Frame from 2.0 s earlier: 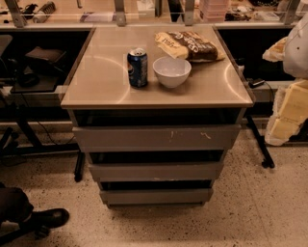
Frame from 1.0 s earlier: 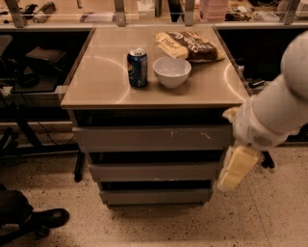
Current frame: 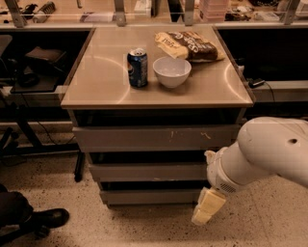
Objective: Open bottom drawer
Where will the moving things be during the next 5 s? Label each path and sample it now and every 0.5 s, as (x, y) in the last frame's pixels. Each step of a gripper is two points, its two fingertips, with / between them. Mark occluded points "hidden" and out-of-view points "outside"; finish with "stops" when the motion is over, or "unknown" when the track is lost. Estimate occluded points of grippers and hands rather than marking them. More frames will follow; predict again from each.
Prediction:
robot gripper: (205, 153)/(196, 222) (191, 148)/(182, 215) (181, 155)/(172, 218) (174, 168)/(163, 227) (167, 180)/(155, 235) (168, 181)/(155, 234) (169, 182)/(155, 232) (178, 176)/(161, 220) (186, 178)/(168, 220) (186, 182)/(168, 225) (185, 188)/(170, 231)

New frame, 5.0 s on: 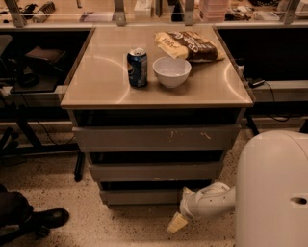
robot gripper: (185, 188)/(170, 231) (187, 185)/(171, 228) (193, 178)/(177, 220) (186, 180)/(170, 220) (178, 181)/(162, 216) (176, 181)/(161, 213) (180, 181)/(160, 209) (174, 182)/(157, 212) (172, 182)/(157, 208) (168, 185)/(161, 199) (166, 188)/(163, 197)

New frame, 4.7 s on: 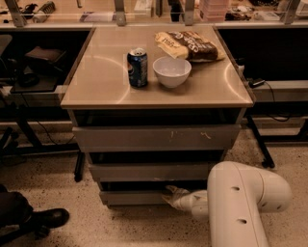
robot gripper: (167, 187)/(163, 196) (166, 188)/(163, 198) (166, 190)/(163, 199) (167, 194)/(164, 203) (168, 196)/(165, 205) (169, 198)/(167, 205) (170, 200)/(169, 204) (170, 200)/(169, 204) (171, 198)/(167, 207) (175, 193)/(165, 214) (181, 188)/(164, 220)

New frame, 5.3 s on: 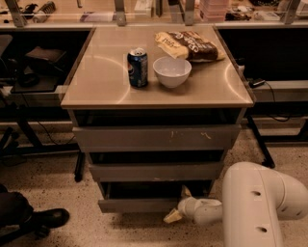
gray drawer: (156, 198) (156, 198) (156, 198) (156, 198) (156, 199) (156, 199) (156, 200) (156, 200) (156, 202) stops
robot gripper: (184, 186)/(165, 220) (179, 189)/(163, 217) (174, 191)/(162, 213) (170, 194)/(162, 210) (168, 197)/(164, 206) (168, 198)/(164, 207) (168, 198)/(165, 209) (169, 200)/(165, 211) (169, 204)/(166, 214) (169, 207)/(166, 217) (169, 207)/(166, 218)

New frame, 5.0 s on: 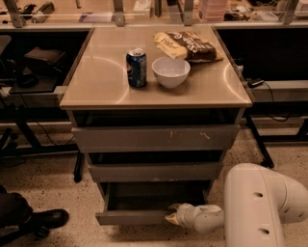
gray drawer: (156, 204) (156, 205) (156, 206) (156, 206) (157, 207) (157, 209) (157, 210) (157, 211) (157, 213) (157, 213) (157, 216)
robot gripper: (169, 207)/(166, 218) (169, 209)/(166, 220) (169, 211)/(166, 221) (169, 211)/(166, 221) (170, 215)/(167, 225) (170, 219)/(167, 229) (171, 220)/(167, 230) (172, 223)/(168, 233) (171, 225)/(168, 235) (172, 226)/(168, 237) (174, 229)/(168, 242)

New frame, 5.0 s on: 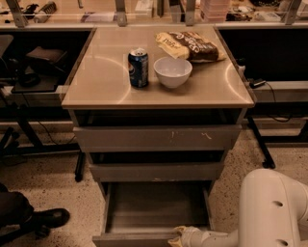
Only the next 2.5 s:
robot gripper: (174, 229)/(168, 242) (175, 231)/(170, 244) (175, 234)/(171, 245) stops

